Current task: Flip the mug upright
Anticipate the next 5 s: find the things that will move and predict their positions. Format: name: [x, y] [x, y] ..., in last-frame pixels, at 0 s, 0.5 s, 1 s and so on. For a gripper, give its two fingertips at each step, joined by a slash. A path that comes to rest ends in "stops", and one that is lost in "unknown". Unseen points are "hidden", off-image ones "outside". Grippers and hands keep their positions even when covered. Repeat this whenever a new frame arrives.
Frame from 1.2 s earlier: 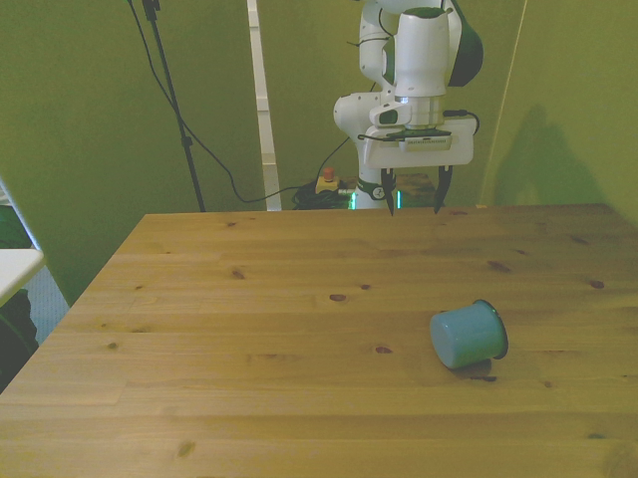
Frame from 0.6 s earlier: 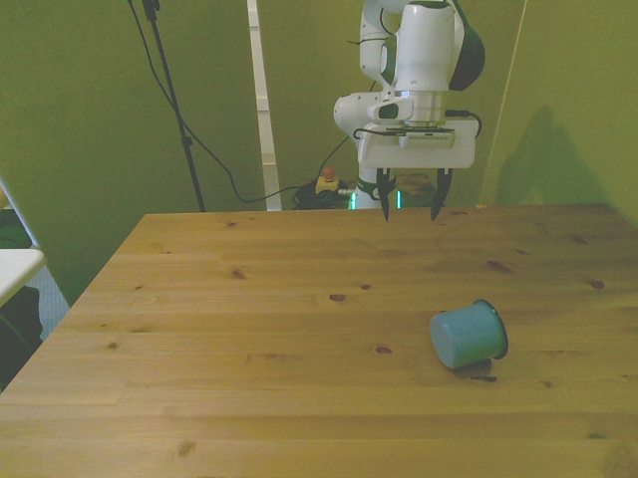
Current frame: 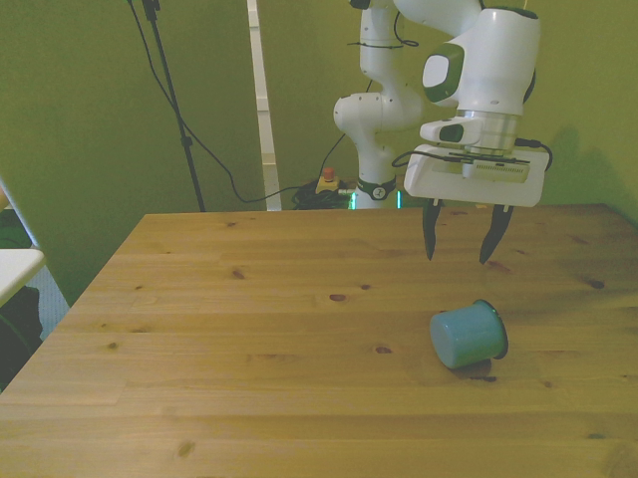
teal enamel mug: [469, 335] [469, 335] [469, 335] [469, 335] [469, 335] [468, 336] [466, 336] [460, 334] [455, 312] [453, 272] [470, 269]
gripper: [432, 255]/[481, 259] [481, 285]/[523, 295] [479, 289]/[514, 313] [464, 288]/[494, 320] [453, 288]/[483, 324] [442, 289]/[471, 326] [442, 296]/[465, 326] [445, 306]/[457, 321] [448, 310]/[450, 312] [438, 234]/[438, 234] [418, 273]/[418, 273]

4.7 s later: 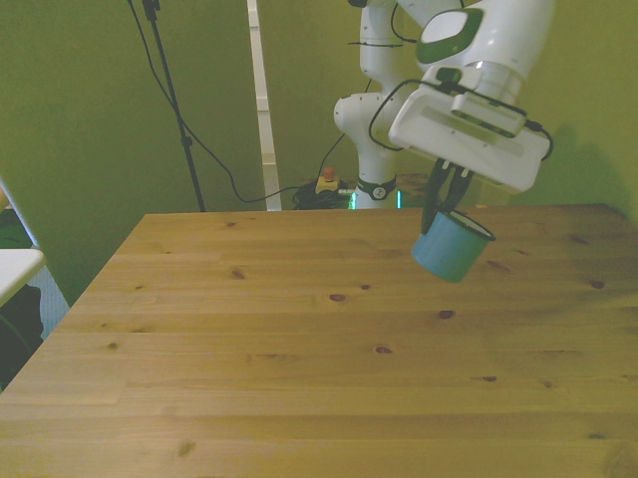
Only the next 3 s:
teal enamel mug: [453, 245] [481, 285] [489, 282] [480, 294] [477, 302] [476, 308] [476, 310]
gripper: [425, 231]/[425, 231] [454, 283]/[454, 283] [460, 288]/[460, 288] [450, 296]/[450, 296] [449, 306]/[449, 306] [445, 307]/[449, 307] [442, 278]/[469, 276]

